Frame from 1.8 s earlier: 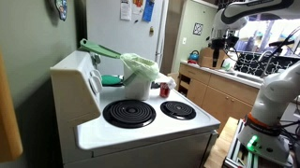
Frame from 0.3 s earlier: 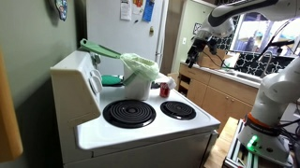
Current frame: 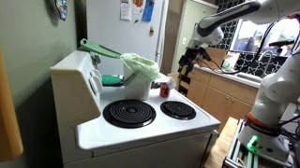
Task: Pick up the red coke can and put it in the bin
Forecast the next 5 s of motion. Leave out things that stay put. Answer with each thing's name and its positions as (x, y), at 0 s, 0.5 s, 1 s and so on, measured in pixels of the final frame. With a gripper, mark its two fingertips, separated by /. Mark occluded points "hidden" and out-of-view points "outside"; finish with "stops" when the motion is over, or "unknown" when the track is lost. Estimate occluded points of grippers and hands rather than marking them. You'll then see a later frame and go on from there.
gripper: (185, 76)/(180, 73) (179, 79)/(171, 74) (180, 83)/(170, 77) (179, 83)/(168, 75) (179, 84)/(168, 76) (179, 85)/(167, 78) (178, 86)/(167, 79) (179, 86)/(167, 80) (179, 85)/(166, 80) (178, 82)/(166, 77) (179, 80)/(166, 75)

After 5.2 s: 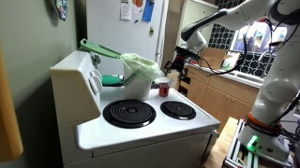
gripper: (179, 81)/(166, 76) (179, 84)/(166, 79) (178, 85)/(166, 80) (178, 86)/(165, 82) (178, 85)/(165, 82) (179, 78)/(166, 73) (179, 77)/(167, 72) (176, 78)/(166, 72) (177, 77)/(168, 72) (178, 76)/(171, 73) (178, 75)/(171, 73)

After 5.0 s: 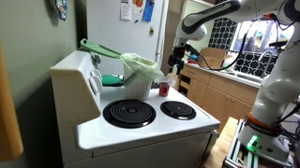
red coke can: (164, 89) (164, 89) (164, 89) (164, 89) (164, 89) (161, 89) (158, 88) (158, 88) (158, 88) (155, 88) (153, 87)
crumpled white tissue: (165, 79) (165, 79) (165, 79) (165, 79) (165, 79) (162, 80) (159, 80) (159, 81) (159, 81) (157, 80) (155, 79)
gripper: (178, 75)/(171, 73) (171, 74)/(169, 74) (170, 77)/(169, 78) (167, 79)/(168, 81) (167, 82)/(167, 84) (167, 83)/(167, 83) (166, 79)/(166, 80) (162, 77)/(162, 79) (161, 82)/(161, 83) stops

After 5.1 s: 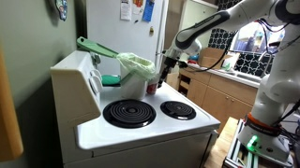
red coke can: (152, 87) (153, 87) (153, 87) (153, 87) (157, 84) (165, 75) (164, 56) (159, 46) hidden hidden hidden
crumpled white tissue: (154, 79) (154, 79) (154, 80) (154, 80) (156, 75) (162, 64) (163, 44) (159, 31) hidden hidden hidden
gripper: (160, 84)/(160, 84) (159, 80)/(158, 81) (157, 80)/(156, 82) (154, 81)/(153, 83) (155, 82)/(154, 83) (167, 72)/(167, 74) (167, 49)/(166, 50) (154, 46)/(152, 43) (147, 52)/(144, 48) (152, 45)/(147, 40) (171, 52)/(165, 48)

